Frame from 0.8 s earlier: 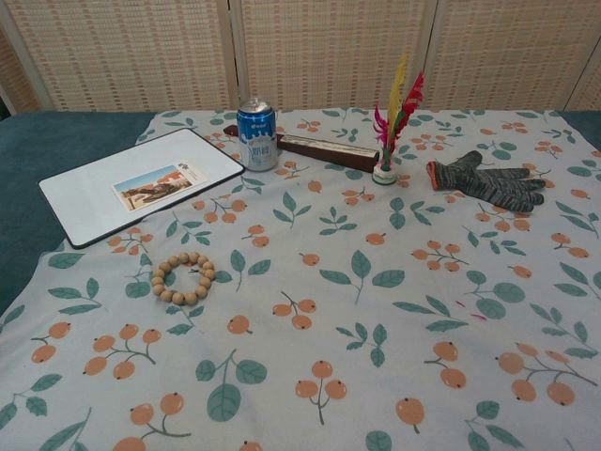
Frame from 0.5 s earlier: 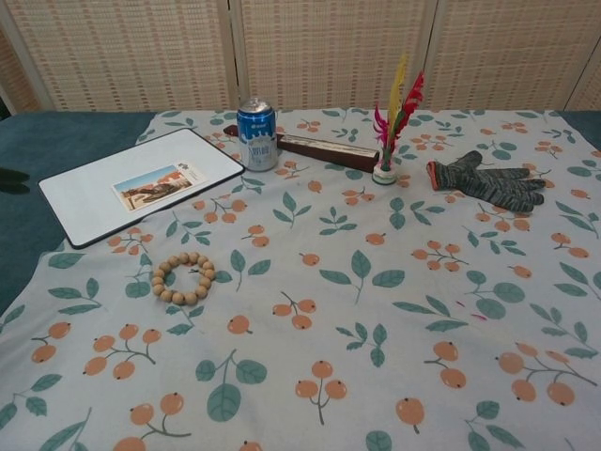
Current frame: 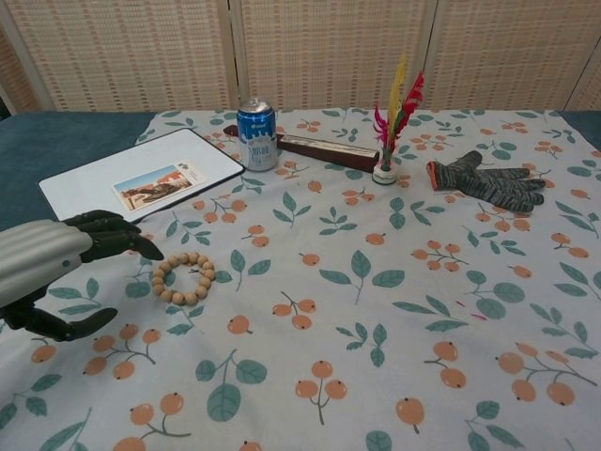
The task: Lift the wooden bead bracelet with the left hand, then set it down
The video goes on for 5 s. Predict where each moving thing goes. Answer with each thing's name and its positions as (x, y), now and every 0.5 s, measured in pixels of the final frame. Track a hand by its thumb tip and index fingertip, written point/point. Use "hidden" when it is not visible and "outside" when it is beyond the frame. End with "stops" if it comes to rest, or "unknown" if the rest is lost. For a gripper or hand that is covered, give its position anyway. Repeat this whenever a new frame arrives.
wooden bead bracelet: (183, 279) (183, 279) (183, 280) (174, 278) (154, 255) (127, 213) (122, 179) (129, 145) (111, 142) (120, 172) (122, 180)
left robot hand: (116, 311)/(162, 257) (139, 316)/(178, 276) (159, 319)/(189, 291) (161, 308)/(179, 290) (153, 267)/(164, 256) (134, 207)/(139, 196) (127, 160)/(127, 157) (117, 119)/(127, 124) (87, 105)/(114, 125) (100, 124)/(129, 158) (113, 147)/(129, 165)

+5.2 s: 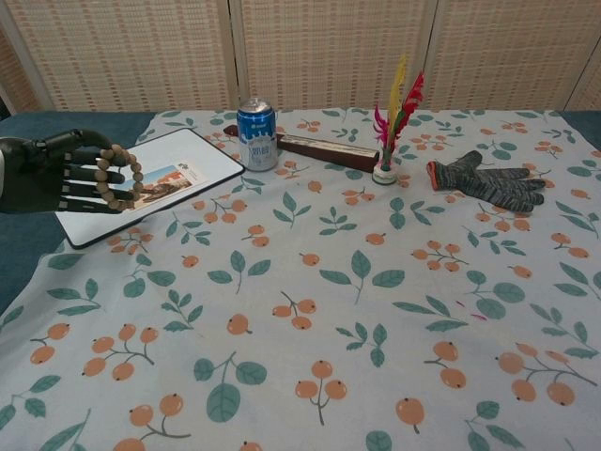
wooden bead bracelet: (119, 178) (119, 179) (119, 180) (123, 183) (129, 186) (130, 185) (130, 180) (128, 176) (153, 212) (208, 328) (221, 346)
left robot hand: (111, 148)/(126, 163) (105, 137)/(124, 164) (111, 150)/(123, 166) (107, 155)/(125, 169) (113, 165)/(129, 171) (106, 169)/(129, 168) (97, 162)/(129, 164) (103, 155)/(126, 163) (133, 193)/(143, 184) (187, 298)/(196, 289) (193, 308)/(212, 275)

